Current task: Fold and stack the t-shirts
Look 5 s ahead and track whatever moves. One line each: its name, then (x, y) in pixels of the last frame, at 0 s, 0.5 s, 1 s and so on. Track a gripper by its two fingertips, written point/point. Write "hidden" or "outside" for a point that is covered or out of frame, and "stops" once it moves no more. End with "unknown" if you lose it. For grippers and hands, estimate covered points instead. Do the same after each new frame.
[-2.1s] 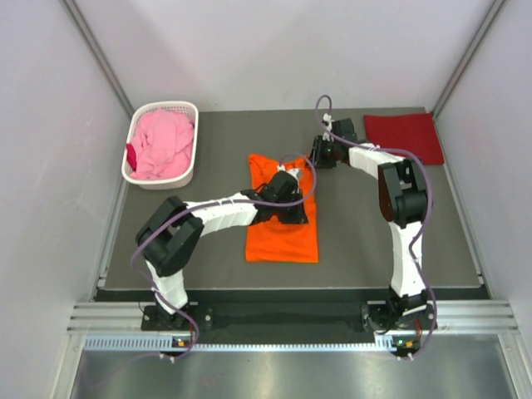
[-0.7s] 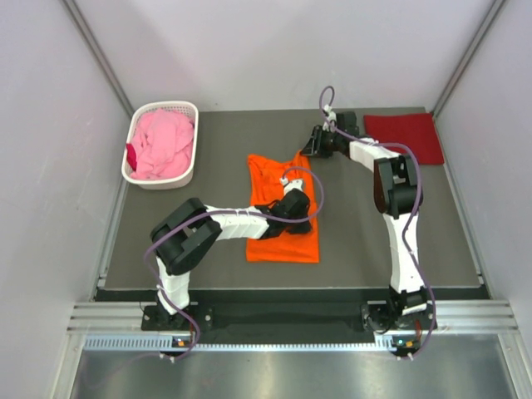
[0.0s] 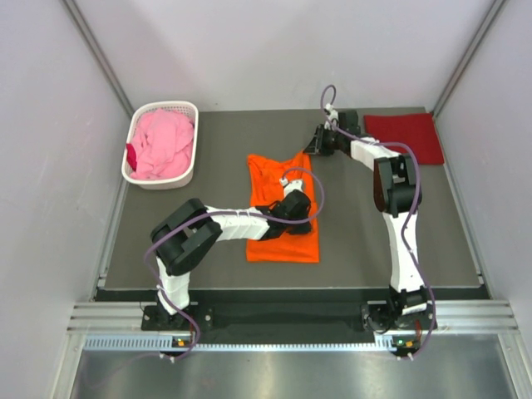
robot's left gripper: (310, 229)/(310, 229) (310, 229)/(311, 229) (304, 222)/(312, 223) (241, 212)/(249, 210) (241, 248)/(249, 244) (249, 256)/(250, 256) (249, 257)/(249, 257) (245, 257)/(251, 256) (246, 268)/(252, 266) (249, 267)/(255, 264) (257, 258)/(257, 258)
robot's right gripper: (304, 152)/(306, 152) (303, 151)/(307, 152) (309, 152)/(318, 154) (331, 184)/(343, 189) (323, 243)/(336, 250) (314, 251)/(323, 257) (317, 255)/(317, 255) (319, 255)/(326, 258) (319, 257)/(323, 260) (321, 259)/(321, 259) (326, 261)/(326, 261)

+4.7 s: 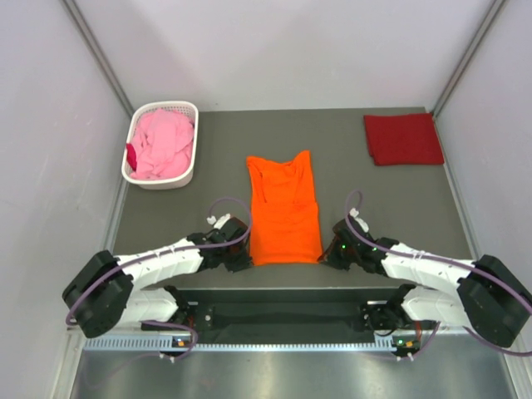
orange t-shirt: (284, 212) (285, 205) (286, 197) (286, 188) (283, 176) stops
robot's left gripper: (252, 265)/(252, 265) (265, 251)/(265, 251) (252, 206)/(252, 206) (248, 156)/(248, 156) (247, 149)/(247, 149) (247, 150)/(249, 149) (258, 180)/(260, 180) (253, 182)/(256, 181) (265, 174)/(268, 173) (261, 175)/(264, 174) (268, 205)/(270, 204)
robot's right gripper: (320, 259)/(320, 259) (328, 255)/(328, 255) (326, 203)/(326, 203) (313, 161)/(313, 161) (306, 145)/(306, 146) (307, 154)/(318, 157) (315, 189)/(323, 190) (322, 193)/(326, 194) (295, 181)/(298, 181) (302, 185)/(305, 185) (304, 196)/(306, 197)

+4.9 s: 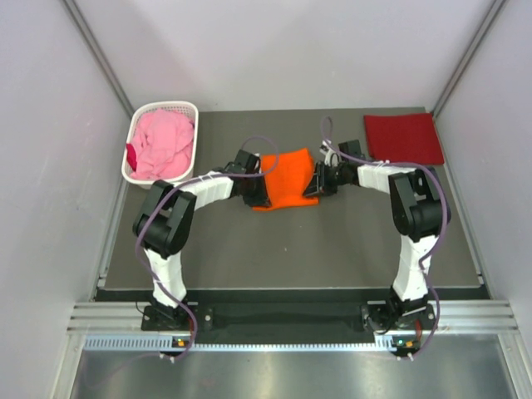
orange t-shirt: (283, 180) (283, 180) (283, 180) (289, 188) (294, 195) (295, 196) (295, 196) (294, 195) (298, 193) (302, 192) (331, 173)
robot's left gripper: (268, 204)/(271, 204) (258, 197)/(263, 196) (249, 207)/(254, 205) (252, 210)/(252, 210) (245, 222)/(247, 222) (241, 213)/(243, 213) (243, 214)/(245, 213) (243, 214)/(245, 213) (244, 214)/(246, 214) stops
robot's right gripper: (303, 194)/(306, 195) (311, 189)/(318, 190) (314, 201)/(321, 201) (318, 208)/(318, 208) (324, 226)/(337, 227) (316, 179)/(332, 179) (315, 181)/(331, 182) (311, 180)/(327, 182) (313, 179)/(327, 179) (322, 178)/(323, 178) (342, 147)/(344, 147)

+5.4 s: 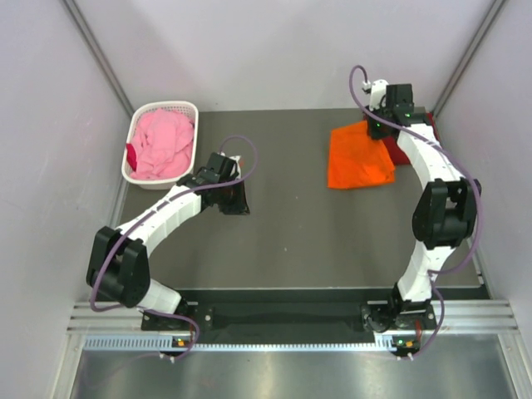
orange t-shirt: (358, 158) (382, 140) (394, 130) (396, 130) (400, 132) (402, 136) stops
robot's right gripper: (369, 133)/(371, 133) (391, 107)/(393, 106) (400, 111)/(402, 110) (407, 106)/(409, 105) (409, 106)/(411, 106) (412, 108)/(414, 107) (415, 107)/(417, 106) (414, 110)/(415, 109) (415, 106)/(416, 105) (417, 111)/(419, 110) (419, 112)/(435, 110)

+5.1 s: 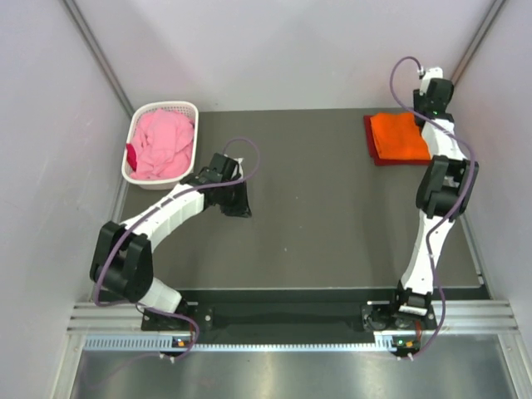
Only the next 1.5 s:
robot's left gripper: (249, 215)/(251, 215) (254, 207)/(256, 206) (253, 198)/(255, 198) (251, 179)/(255, 178)
robot's right gripper: (420, 112)/(432, 110) (400, 130)/(402, 130) (389, 157)/(391, 157) (366, 155)/(375, 156)

